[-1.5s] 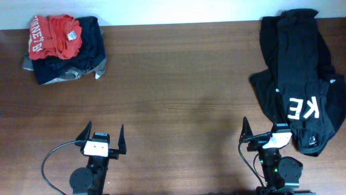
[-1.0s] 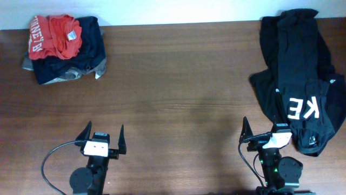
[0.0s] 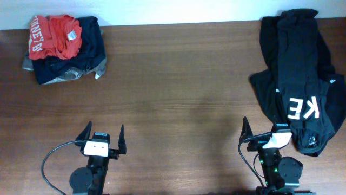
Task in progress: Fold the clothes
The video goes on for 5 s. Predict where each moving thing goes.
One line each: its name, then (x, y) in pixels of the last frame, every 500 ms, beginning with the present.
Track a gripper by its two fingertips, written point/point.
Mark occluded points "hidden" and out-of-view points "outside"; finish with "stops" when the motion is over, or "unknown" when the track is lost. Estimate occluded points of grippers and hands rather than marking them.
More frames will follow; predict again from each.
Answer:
dark green T-shirt with white lettering: (302, 84) (302, 84) (302, 84) (302, 84) (302, 84) (302, 84) (302, 84) (302, 84) (302, 82) (300, 75) (299, 68)
robot's left gripper: (92, 122)/(121, 125) (92, 122)/(122, 125) (91, 118)/(121, 122) (86, 84)/(117, 89) (112, 64)/(137, 69) (125, 74)/(146, 77) (134, 70)/(156, 75) stops
robot's right gripper: (245, 118)/(273, 116) (245, 118)/(273, 116) (251, 114)/(281, 112) (258, 88)/(290, 89) (252, 61)/(280, 65) (293, 77)/(313, 94) (300, 95)/(310, 106) (306, 101)/(306, 101) (305, 98)/(313, 104) (305, 102)/(305, 102) (293, 62)/(293, 62)

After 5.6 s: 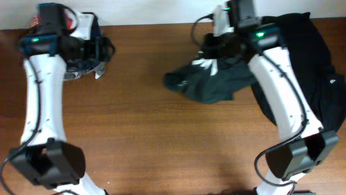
dark green T-shirt with white lettering: (217, 77) (171, 80) (171, 74) (170, 68) (170, 68) (170, 68) (170, 68) (170, 68) (170, 68) (175, 67) (177, 67)
robot's left gripper: (88, 49)/(113, 49) (81, 51)/(106, 51) (81, 52)/(106, 52) (115, 68)/(137, 71) (130, 86)/(148, 89) (153, 78)/(167, 89) (152, 90)/(158, 95) (150, 91)/(159, 100) (148, 93)/(148, 93) (139, 81)/(139, 81) (138, 80)/(138, 80)
robot's right gripper: (199, 49)/(199, 49) (162, 41)/(162, 41) (153, 34)/(179, 30) (233, 46)/(261, 52) (234, 60)/(260, 66) (233, 62)/(259, 68) (233, 62)/(259, 68) (233, 62)/(259, 68) (233, 62)/(259, 68) (232, 67)/(257, 72) (225, 74)/(247, 79)

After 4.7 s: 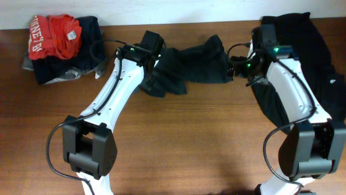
dark green T-shirt with white lettering: (177, 67) (177, 67) (177, 67) (176, 67) (187, 77) (203, 93) (176, 101) (181, 101) (187, 102) (191, 100) (190, 99)
robot's left gripper: (138, 80)/(138, 80) (138, 79)/(138, 79) (139, 76)/(139, 76) (139, 76)/(139, 76) (118, 61)/(118, 61) (88, 43)/(88, 43) (55, 65)/(55, 65) (28, 91)/(28, 91) (74, 52)/(74, 52) (111, 39)/(111, 39) (123, 37)/(125, 37)
robot's right gripper: (230, 72)/(254, 77) (223, 78)/(241, 82) (223, 77)/(237, 80) (227, 78)/(227, 78) (259, 59)/(259, 59) (292, 69)/(292, 69) (309, 88)/(310, 88) (321, 109)/(321, 109) (300, 78)/(300, 78) (262, 52)/(262, 52) (241, 45)/(241, 46)

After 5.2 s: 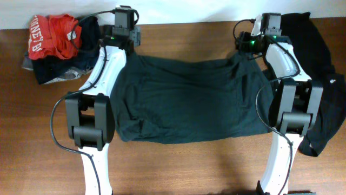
robot's left gripper: (110, 31)/(131, 32) (115, 60)/(139, 61) (116, 71)/(136, 68) (112, 71)/(126, 67) (129, 75)/(139, 76) (132, 76)/(132, 76) (130, 68)/(130, 68) (130, 68)/(130, 68) (130, 68)/(130, 68) (130, 67)/(130, 67) (127, 62)/(127, 62)
robot's right gripper: (235, 41)/(248, 44) (236, 43)/(258, 50) (236, 49)/(258, 56) (236, 49)/(258, 56) (236, 49)/(258, 56) (237, 50)/(257, 56) (238, 51)/(256, 56) (238, 64)/(254, 68) (241, 66)/(251, 69) (256, 67)/(257, 67) (265, 59)/(265, 60)

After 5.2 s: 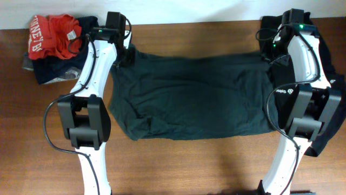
robot's right gripper: (263, 59)/(267, 61) (262, 61)/(268, 63) (258, 63)/(265, 66) (254, 67)/(261, 71) (253, 68)/(255, 69) (254, 66)/(254, 66) (237, 67)/(248, 67) (238, 72)/(247, 74) (230, 78)/(237, 82) (237, 71)/(243, 75) (245, 64)/(250, 68)

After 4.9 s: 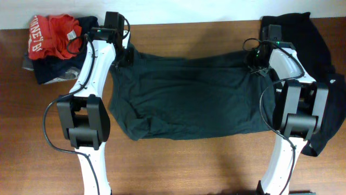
dark green T-shirt with white lettering: (191, 95) (191, 95) (192, 94) (192, 94) (192, 94) (192, 94) (192, 92) (192, 88) (191, 80) (191, 80) (191, 88)
robot's left gripper: (124, 62)/(124, 62) (124, 62)/(124, 62) (124, 62)/(124, 62) (122, 62)/(122, 62) (122, 62)/(122, 62) (122, 62)/(122, 62) (119, 50)/(119, 50) (113, 51)/(113, 51) (107, 14)/(107, 14) (107, 25)/(107, 25) (112, 49)/(112, 49)
robot's right gripper: (246, 65)/(251, 68) (248, 59)/(249, 60) (258, 55)/(258, 55) (258, 54)/(262, 56) (258, 56)/(261, 59) (260, 62)/(261, 63) (266, 52)/(266, 52) (283, 45)/(283, 45) (287, 24)/(288, 24) (284, 33)/(284, 33) (288, 49)/(288, 49)

